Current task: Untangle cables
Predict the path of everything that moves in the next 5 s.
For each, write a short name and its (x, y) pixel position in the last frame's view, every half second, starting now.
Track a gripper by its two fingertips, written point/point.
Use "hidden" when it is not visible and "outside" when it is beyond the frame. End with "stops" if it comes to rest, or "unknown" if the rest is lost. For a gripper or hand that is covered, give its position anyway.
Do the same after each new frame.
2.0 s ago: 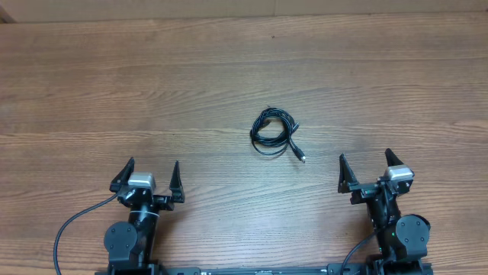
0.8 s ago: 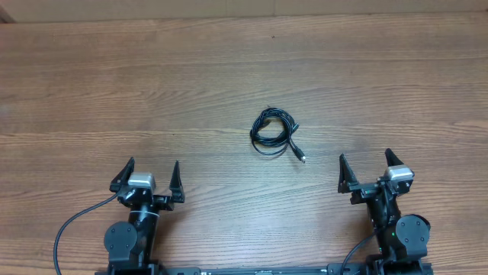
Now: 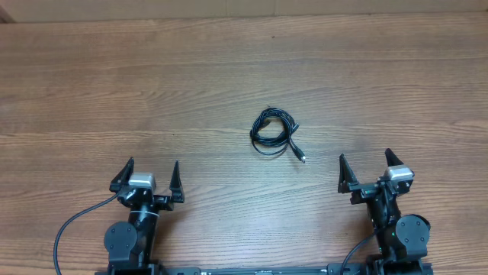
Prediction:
coiled black cable bundle: (274, 131) (274, 131) (274, 131) (274, 131) (274, 131) (274, 131) (273, 131) (265, 133) (238, 143) stops
robot's left gripper: (135, 160)/(176, 163) (135, 159)/(176, 162) (130, 135)/(174, 139) (188, 100)/(224, 113) (235, 99)/(260, 115) (257, 101)/(273, 115) (261, 110)/(271, 118) (263, 115)/(263, 115) (218, 123)/(232, 125) (210, 122)/(234, 129) (218, 125)/(230, 132)

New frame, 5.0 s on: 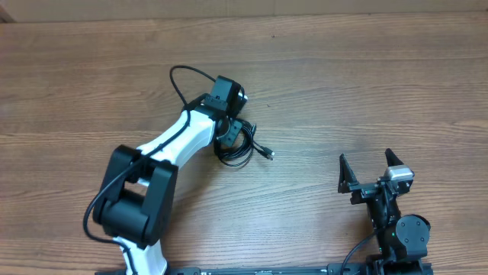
coiled black cable bundle: (237, 144) (236, 141) (231, 141) (230, 150) (230, 150) (230, 150) (226, 149) (225, 149) (227, 148) (229, 146) (238, 148)
robot's left gripper: (218, 125)/(230, 132) (222, 132)/(223, 132) (214, 126)/(215, 126) (206, 143)/(216, 140) (196, 146)/(230, 141) (195, 149)/(224, 148) (206, 146)/(207, 146) (203, 153)/(204, 153) (208, 148)/(208, 148) (208, 148)/(208, 148) (213, 149)/(214, 149)
robot's right gripper: (344, 156)/(385, 150) (344, 156)/(385, 150) (344, 156)/(385, 150) (344, 156)/(385, 150) (344, 156)/(385, 150) (344, 156)/(385, 150) (344, 156)/(385, 150) (344, 156)/(385, 150) (344, 156)/(385, 150) (326, 166)/(349, 158) (318, 175)/(333, 174)

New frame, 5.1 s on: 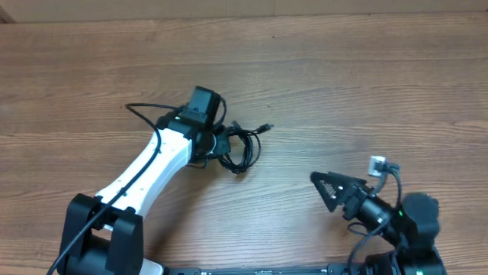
coiled black cable bundle: (240, 148) (255, 153) (254, 155) (247, 156) (243, 160) (249, 163) (262, 163) (272, 155) (280, 152) (283, 156) (285, 160)
robot's left gripper: (218, 150)/(218, 149) (234, 152)/(235, 152) (237, 156)/(238, 156) (225, 149)/(226, 149) (224, 150)/(225, 150) (238, 149)/(238, 150) (250, 148)/(251, 149) (256, 147)/(256, 147) (272, 151)/(272, 151) (290, 164)/(290, 164) (293, 166)/(293, 166)
robot's right gripper: (313, 176)/(327, 175) (274, 177)/(287, 182) (268, 165)/(268, 165) (272, 156)/(272, 156) (274, 155)/(292, 157) (269, 169)/(284, 165) (267, 174)/(271, 173) (267, 167)/(268, 167) (275, 163)/(276, 164) (291, 160)/(292, 161) (287, 152)/(296, 162)

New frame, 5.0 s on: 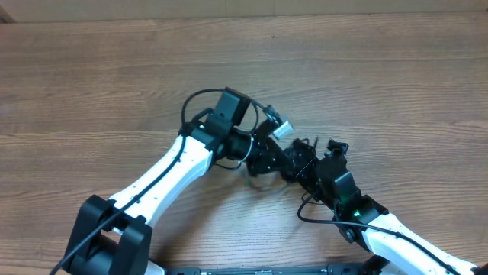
coiled black cable bundle: (285, 160) (271, 157) (256, 153) (255, 152) (255, 151) (255, 150) (255, 147) stops
robot's left gripper: (293, 166)/(293, 166) (257, 140)/(258, 141) (247, 139)/(259, 142) (206, 144)/(234, 136) (221, 148)/(234, 139) (239, 138)/(239, 138) (238, 128)/(238, 128) (241, 127)/(242, 127) (245, 128)/(245, 128) (241, 125)/(241, 124) (237, 126)/(237, 126)
robot's right gripper: (287, 152)/(296, 162) (274, 151)/(290, 169) (278, 162)/(297, 179) (280, 163)/(300, 181) (280, 163)/(300, 181) (276, 165)/(298, 179) (272, 167)/(295, 177) (272, 162)/(280, 171) (270, 153)/(275, 161) (270, 151)/(278, 167) (269, 157)/(276, 179)

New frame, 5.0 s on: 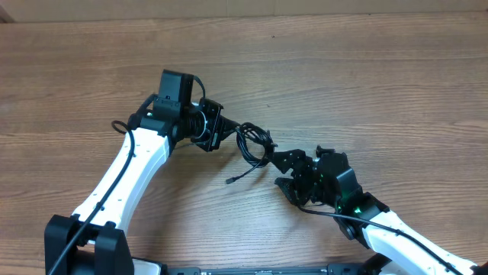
coiled black cable bundle: (254, 146) (256, 149) (258, 148) (256, 148) (231, 154) (195, 158) (229, 159) (228, 159) (226, 158) (225, 158) (229, 155)
robot's left gripper: (237, 126)/(237, 126) (241, 133)/(241, 132) (240, 140)/(240, 140) (217, 151)/(217, 151) (170, 156)/(170, 156) (206, 125)/(206, 125) (211, 133)/(231, 128) (204, 137)/(229, 124) (218, 145)/(233, 132) (235, 149)/(245, 138) (237, 149)/(237, 148)
robot's right gripper: (269, 157)/(276, 179) (270, 158)/(272, 175) (275, 159)/(275, 160) (270, 155)/(271, 155) (276, 156)/(276, 156) (280, 161)/(280, 161) (283, 163)/(285, 165) (283, 163)/(290, 168) (287, 166)/(296, 173) stops

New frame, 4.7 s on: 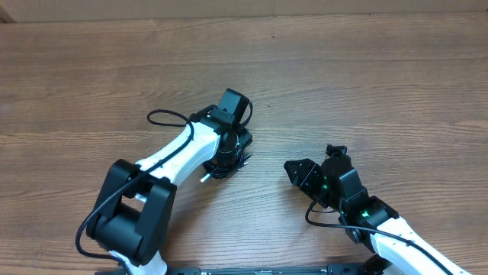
coiled black cable bundle: (225, 158) (233, 152) (238, 143) (256, 140) (263, 138) (257, 134) (257, 137) (258, 143) (260, 146) (267, 136) (254, 143)
robot's left gripper: (233, 153)/(243, 142) (246, 143)/(246, 143) (248, 147)/(248, 147) (264, 152)/(264, 152) (269, 149)/(269, 149) (263, 146)/(263, 146) (276, 148)/(276, 148) (269, 147)/(269, 147) (265, 160)/(265, 161) (277, 138)/(277, 138) (265, 133)/(266, 132)
robot's right gripper: (288, 165)/(298, 174) (289, 166)/(298, 173) (285, 161)/(295, 167) (279, 160)/(286, 170) (268, 153)/(270, 158) (284, 145)/(290, 153) (273, 140)/(275, 156) (289, 147)/(289, 147) (295, 139)/(307, 153) (280, 152)/(293, 168) (278, 153)/(291, 171)

